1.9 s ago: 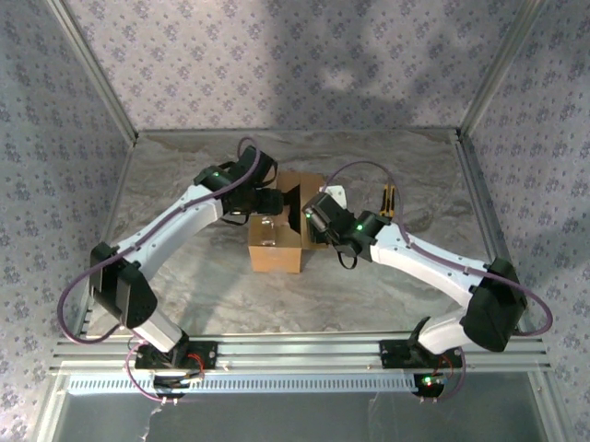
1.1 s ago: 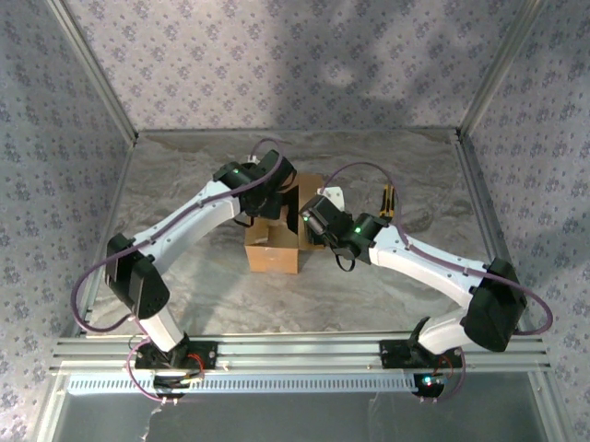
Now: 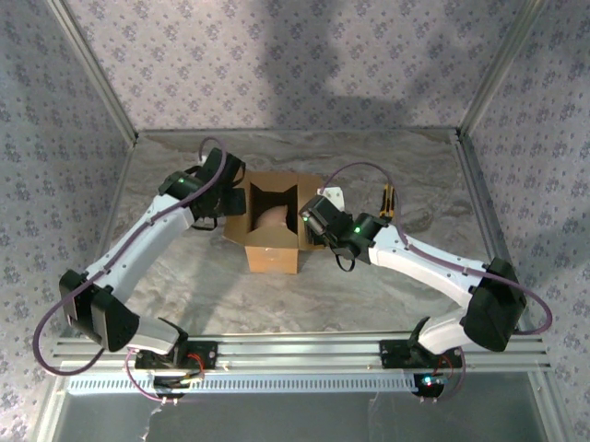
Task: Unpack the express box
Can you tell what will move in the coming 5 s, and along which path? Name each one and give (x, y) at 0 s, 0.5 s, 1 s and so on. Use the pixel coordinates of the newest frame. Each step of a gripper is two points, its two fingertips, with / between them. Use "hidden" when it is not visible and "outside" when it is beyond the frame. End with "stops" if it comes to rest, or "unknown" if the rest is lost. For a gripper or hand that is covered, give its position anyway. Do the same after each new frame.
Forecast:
robot's left gripper: (207, 205)/(235, 203) (206, 214)/(233, 210) (211, 223)/(236, 218) (220, 233)/(245, 227) (229, 241)/(254, 236) (238, 247)/(262, 242) (234, 245)/(259, 241) (219, 247)/(246, 242) (203, 218)/(232, 213) (213, 216)/(242, 213) (212, 219)/(241, 217)
robot's right gripper: (314, 226)/(337, 224) (316, 224)/(339, 222) (320, 216)/(343, 214) (315, 202)/(336, 200) (302, 186)/(322, 184) (291, 181)/(310, 177) (287, 175)/(308, 169) (288, 184)/(311, 177) (285, 199)/(310, 190) (281, 215)/(307, 204) (285, 216)/(311, 206)

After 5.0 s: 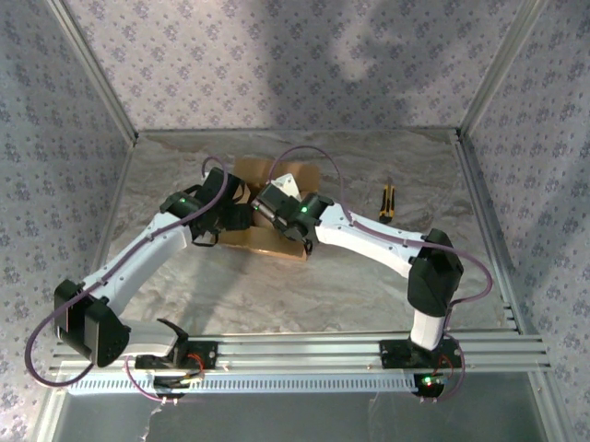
brown cardboard box: (268, 212) (268, 210) (267, 209) (266, 208) (264, 206) (262, 204) (262, 202) (265, 198) stops
plush doll with striped shirt: (277, 219) (276, 218) (276, 217) (275, 216) (273, 214) (271, 213) (270, 211) (273, 206) stops
robot's left gripper: (212, 219)/(241, 217) (212, 220)/(240, 218) (212, 220)/(240, 218) (207, 220)/(236, 217) (206, 219)/(234, 216) (210, 222)/(238, 218) (212, 219)/(239, 215) (218, 213)/(244, 209) (219, 210)/(246, 206) (214, 204)/(241, 199) (196, 217)/(223, 210)
robot's right gripper: (285, 216)/(311, 206) (288, 214)/(313, 203) (291, 206)/(318, 196) (320, 208)/(348, 199) (337, 216)/(365, 211) (329, 217)/(356, 214) (321, 218)/(347, 215) (326, 212)/(352, 210) (327, 201)/(354, 199) (310, 186)/(338, 180) (273, 190)/(299, 181)

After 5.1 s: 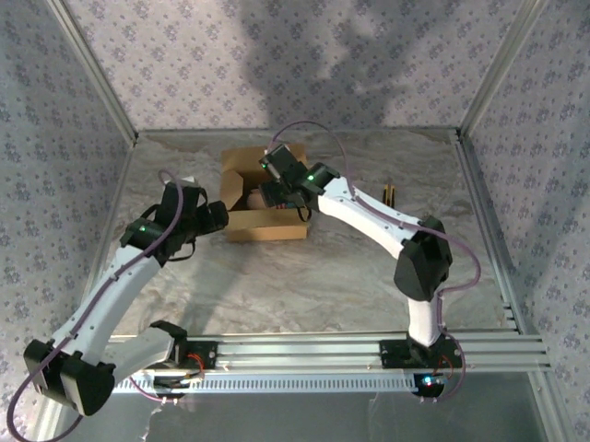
plush doll with striped shirt: (276, 203) (277, 202) (277, 201) (276, 200) (276, 199) (276, 194) (277, 189) (282, 185) (292, 187) (303, 191) (314, 194)
robot's right gripper: (270, 192)/(295, 183) (268, 199)/(291, 192) (270, 199)/(292, 192) (281, 196)/(281, 196) (281, 195)/(281, 195) (280, 182)/(280, 182) (280, 175)/(281, 175) (282, 165)/(282, 165) (285, 157)/(285, 157) (294, 153)/(294, 153) (320, 173)/(321, 173)

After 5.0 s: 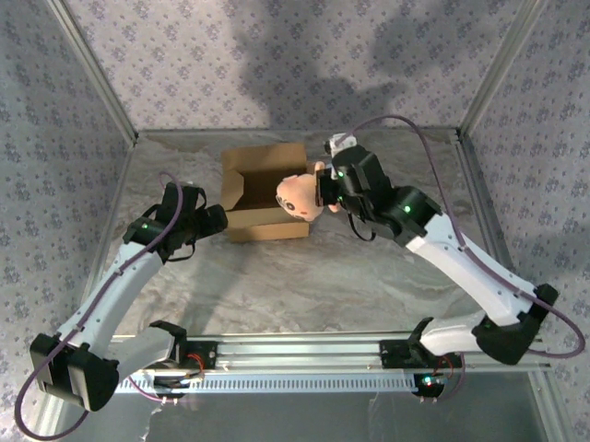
plush doll with striped shirt: (314, 194) (336, 229) (341, 241) (347, 253) (332, 262) (318, 272) (311, 278) (313, 270) stops
robot's left gripper: (192, 227)/(219, 217) (194, 227)/(220, 217) (194, 225)/(220, 215) (195, 225)/(221, 215) (193, 224)/(219, 215) (192, 224)/(218, 215) (191, 225)/(217, 215) (190, 225)/(216, 215) (184, 225)/(217, 213) (157, 226)/(190, 211) (137, 230)/(168, 213)
robot's right gripper: (321, 174)/(321, 174) (342, 211)/(343, 211) (347, 229)/(347, 229) (355, 234)/(355, 234) (354, 244)/(355, 244) (326, 252)/(327, 252) (316, 262)/(316, 262) (315, 262)/(334, 261) (344, 231)/(378, 237) (380, 213)/(414, 223) (393, 212)/(426, 222)

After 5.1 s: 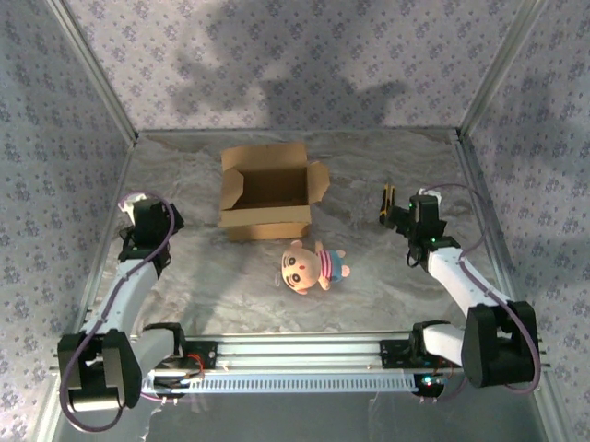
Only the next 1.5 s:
robot's left gripper: (134, 229)/(166, 212) (139, 227)/(170, 212) (148, 225)/(178, 214) (158, 216)/(189, 210)
robot's right gripper: (396, 213)/(428, 223) (402, 211)/(435, 218) (402, 207)/(434, 212) (396, 209)/(428, 212)

